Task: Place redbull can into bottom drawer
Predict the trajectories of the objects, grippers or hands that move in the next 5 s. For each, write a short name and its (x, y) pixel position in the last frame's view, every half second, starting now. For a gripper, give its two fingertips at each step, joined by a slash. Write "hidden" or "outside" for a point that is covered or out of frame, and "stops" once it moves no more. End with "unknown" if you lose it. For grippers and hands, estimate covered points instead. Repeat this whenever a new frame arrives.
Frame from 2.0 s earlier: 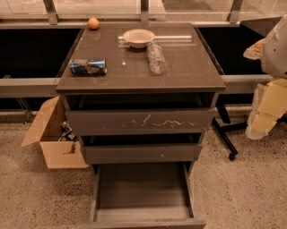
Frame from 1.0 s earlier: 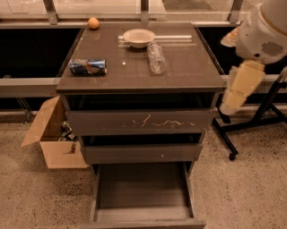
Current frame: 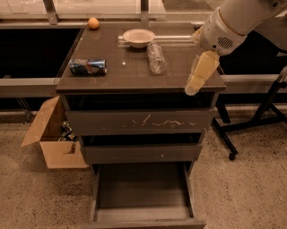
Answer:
robot gripper with yellow fingers: (190, 92)/(192, 38) (174, 88)/(175, 36) (153, 81)/(152, 33) (136, 77)/(133, 32) (126, 78)/(123, 34) (119, 79)/(117, 38) (110, 80)/(112, 41) (102, 79)/(104, 40) (97, 80)/(98, 46) (93, 80)/(94, 52) (92, 75)/(92, 55)

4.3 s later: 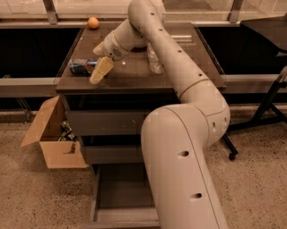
blue and silver redbull can: (88, 67) (87, 66) (86, 66) (87, 62) (87, 59) (87, 61) (89, 64) (93, 75) (94, 106) (91, 123) (93, 138)
robot gripper with yellow fingers: (93, 81)/(94, 51) (92, 77)/(93, 54) (91, 72)/(91, 56) (92, 66)/(92, 54) (93, 63)/(92, 50) (93, 65)/(92, 51) (96, 68)/(93, 55) (100, 80)/(98, 65) (100, 111)/(98, 95) (98, 128)/(96, 113) (99, 142)/(98, 128)

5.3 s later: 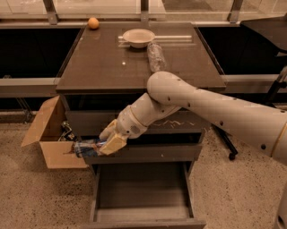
blue and silver redbull can: (95, 148) (107, 168) (113, 177) (119, 181) (131, 187) (138, 191) (139, 192) (142, 195) (145, 196) (147, 197) (149, 197)
robot gripper with yellow fingers: (102, 151)/(101, 136) (112, 171)/(112, 158) (117, 180)/(118, 167) (122, 184)/(124, 171) (133, 190)/(135, 178) (140, 195)/(141, 182) (141, 197)/(142, 184) (144, 199)/(145, 186) (148, 200)/(148, 188) (150, 201)/(150, 189) (152, 201)/(152, 190)

